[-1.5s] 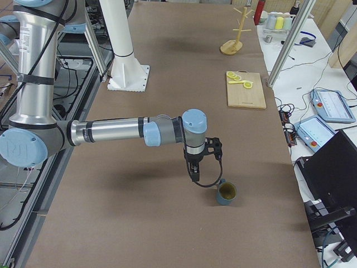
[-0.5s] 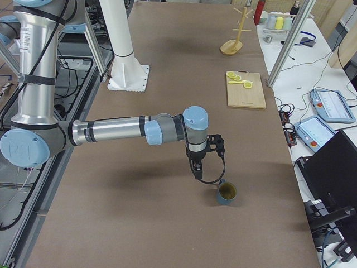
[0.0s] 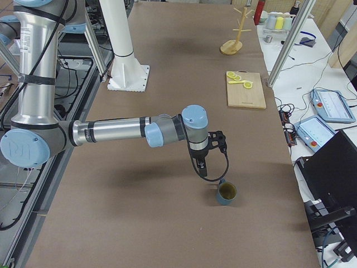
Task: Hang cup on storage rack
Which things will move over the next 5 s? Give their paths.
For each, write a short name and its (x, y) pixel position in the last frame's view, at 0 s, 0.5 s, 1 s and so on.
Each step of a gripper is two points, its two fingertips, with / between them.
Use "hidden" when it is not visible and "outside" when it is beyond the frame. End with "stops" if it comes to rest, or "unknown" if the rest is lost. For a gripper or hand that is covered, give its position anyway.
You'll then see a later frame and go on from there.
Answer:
blue mug with yellow interior: (226, 193) (226, 193) (226, 193) (226, 193) (226, 193) (226, 193) (226, 193) (227, 188) (228, 178) (230, 167) (222, 132)
robot's right gripper: (199, 158)/(203, 175) (209, 164)/(213, 182) (219, 171)/(223, 190) (225, 182)/(229, 201) (227, 189)/(230, 207) (226, 190)/(230, 206) (224, 194)/(227, 207) (224, 201)/(224, 202) (229, 193)/(229, 194) (231, 170)/(231, 171) (220, 135)/(220, 136)

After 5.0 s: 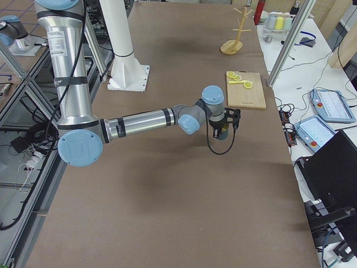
blue mug with yellow interior: (221, 131) (211, 110) (200, 90) (192, 75) (189, 75) (188, 76) hidden hidden hidden hidden (187, 76)
robot's left gripper: outside outside outside outside outside outside outside (219, 11)/(213, 15) (213, 28)/(206, 32) (205, 43)/(198, 47) (195, 57)/(188, 61)
robot's right gripper: (220, 134)/(220, 135) (206, 106)/(206, 107) (195, 84)/(195, 85) (189, 75)/(189, 76) (186, 73)/(185, 74) (187, 71)/(183, 74) (193, 68)/(187, 76) (202, 79)/(198, 88) (209, 100)/(207, 111) (210, 125)/(211, 139) (206, 147)/(209, 164)

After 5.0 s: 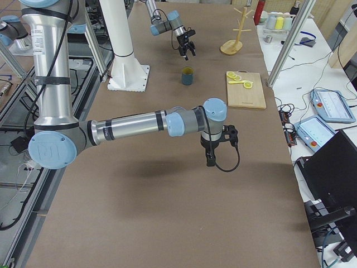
blue mug with yellow interior: (187, 76) (187, 76) (187, 76) (187, 76) (187, 76) (187, 76) (186, 75) (187, 73) (196, 65) (209, 56) (222, 47)
robot's left gripper: (194, 57)/(187, 61) (186, 65)/(180, 69) (184, 70)/(179, 73) (187, 69)/(183, 72) (191, 69)/(187, 72) (191, 72)/(189, 74) (190, 74)/(190, 74) (191, 73)/(190, 73) (197, 68)/(197, 68) (208, 60)/(208, 60) (217, 55)/(217, 55)
robot's right gripper: (206, 148)/(209, 165) (204, 157)/(207, 175) (204, 157)/(207, 176) (204, 158)/(207, 176) (204, 158)/(207, 176) (204, 158)/(207, 176) (204, 158)/(207, 176) (204, 158)/(207, 176) (203, 159)/(206, 177) (201, 163)/(203, 182) (198, 172)/(198, 192)

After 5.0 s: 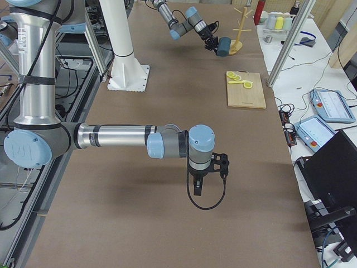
blue mug with yellow interior: (223, 47) (235, 36) (246, 26) (247, 22) (247, 21) (247, 21) stops
robot's left gripper: (218, 55)/(218, 54) (231, 44)/(231, 44) (238, 35)/(239, 34) (241, 30)/(241, 29) (240, 29)/(241, 29) (239, 29)/(240, 29) (238, 29)/(239, 28) (237, 29)/(237, 28) (236, 29)/(236, 28) (235, 29)/(236, 28) (232, 31)/(239, 24)

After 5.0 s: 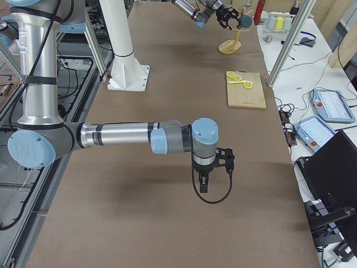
robot's left gripper: (232, 31)/(239, 24) (230, 30)/(239, 21) (227, 26)/(236, 17) (218, 21)/(228, 11) (215, 21)/(222, 9) (215, 20)/(219, 9) (215, 19)/(216, 9) (214, 20)/(212, 12) (213, 22)/(208, 16) (213, 22)/(205, 19) (215, 20)/(208, 19)

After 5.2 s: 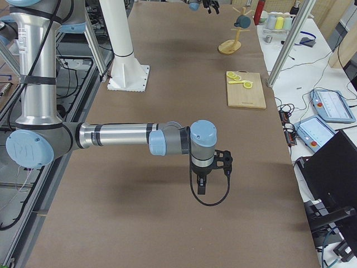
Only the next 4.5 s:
robot's left gripper: (217, 16)/(210, 15) (220, 9)/(214, 9) (221, 8)/(215, 10) (222, 5)/(217, 7) (222, 2)/(217, 6) (218, 2)/(214, 6) outside/(211, 3) outside/(208, 2) outside/(203, 3) outside/(204, 1)
robot's right gripper: (202, 172)/(202, 192) (201, 172)/(201, 192) (202, 172)/(202, 192) (202, 173)/(202, 192) (202, 172)/(202, 192) (201, 173)/(201, 193) (201, 173)/(201, 193) (200, 173)/(201, 193) (199, 177)/(198, 197) (196, 181)/(195, 200)

